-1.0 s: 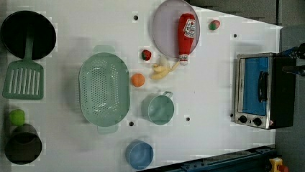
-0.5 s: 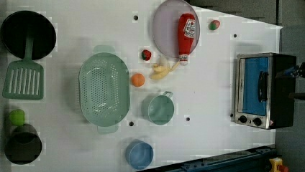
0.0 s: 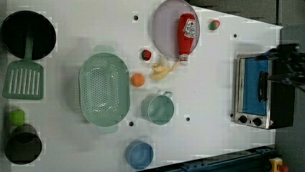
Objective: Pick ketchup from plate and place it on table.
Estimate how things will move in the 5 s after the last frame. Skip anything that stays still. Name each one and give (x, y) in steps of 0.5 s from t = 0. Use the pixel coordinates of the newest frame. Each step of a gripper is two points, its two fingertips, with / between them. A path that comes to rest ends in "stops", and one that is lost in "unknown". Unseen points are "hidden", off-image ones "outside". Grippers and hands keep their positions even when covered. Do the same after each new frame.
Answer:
red plush ketchup bottle: (186, 37) (186, 37) (186, 37) (186, 37) (185, 34) (186, 30) (201, 36) (246, 39) (260, 57) (230, 77) (207, 92)
black robot gripper: (255, 58)/(268, 78) (212, 58)/(229, 69) (196, 56)/(212, 61) (185, 44)/(201, 49) (176, 41)/(191, 43) (176, 37)/(188, 39) (190, 41)/(202, 43) (232, 44)/(245, 47) (244, 59)/(257, 62) (216, 78)/(229, 83) (199, 90)/(212, 98)

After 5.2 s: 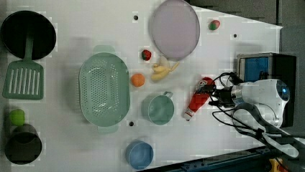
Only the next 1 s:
black robot gripper: (196, 92)/(209, 103) (220, 76)/(234, 89) (272, 63)/(282, 82)

